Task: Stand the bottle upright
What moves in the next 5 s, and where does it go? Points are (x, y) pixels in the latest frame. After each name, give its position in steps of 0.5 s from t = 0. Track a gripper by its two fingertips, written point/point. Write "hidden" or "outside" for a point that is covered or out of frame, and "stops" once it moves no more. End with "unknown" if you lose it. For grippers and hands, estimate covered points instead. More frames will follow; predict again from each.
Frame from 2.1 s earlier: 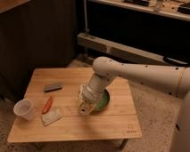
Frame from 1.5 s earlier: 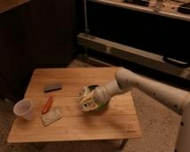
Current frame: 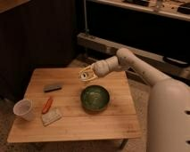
clear bottle with white cap: (86, 77) (85, 80) (90, 80) (94, 78) (97, 78) (100, 78) (103, 78) stops
robot's right gripper: (79, 79)/(80, 81) (80, 81)/(80, 82) (83, 80)/(83, 81) (88, 75)/(88, 76) (95, 74)/(94, 76) (97, 74)/(96, 75) (97, 74)/(96, 76) (93, 76)/(93, 78) (94, 77)/(94, 79) (95, 78)/(95, 79) (96, 78)/(95, 80)

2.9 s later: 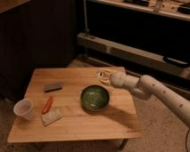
robot's right gripper: (97, 74)/(96, 76) (93, 75)/(93, 77) (94, 77)/(94, 78) (95, 78)/(95, 79) (96, 78)/(95, 80) (96, 78)/(95, 80) (96, 78)/(96, 80) stops

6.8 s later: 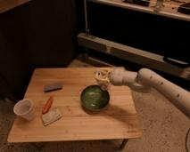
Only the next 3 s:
clear bottle with white cap: (102, 81) (105, 80) (107, 84) (109, 87) (111, 90) (113, 93) (115, 96)
robot's right gripper: (94, 75)/(94, 76) (98, 72)/(97, 74) (104, 74)/(103, 75) (110, 82)/(110, 83) (116, 85)/(115, 86) (111, 84)/(111, 85) (111, 85)/(111, 87)

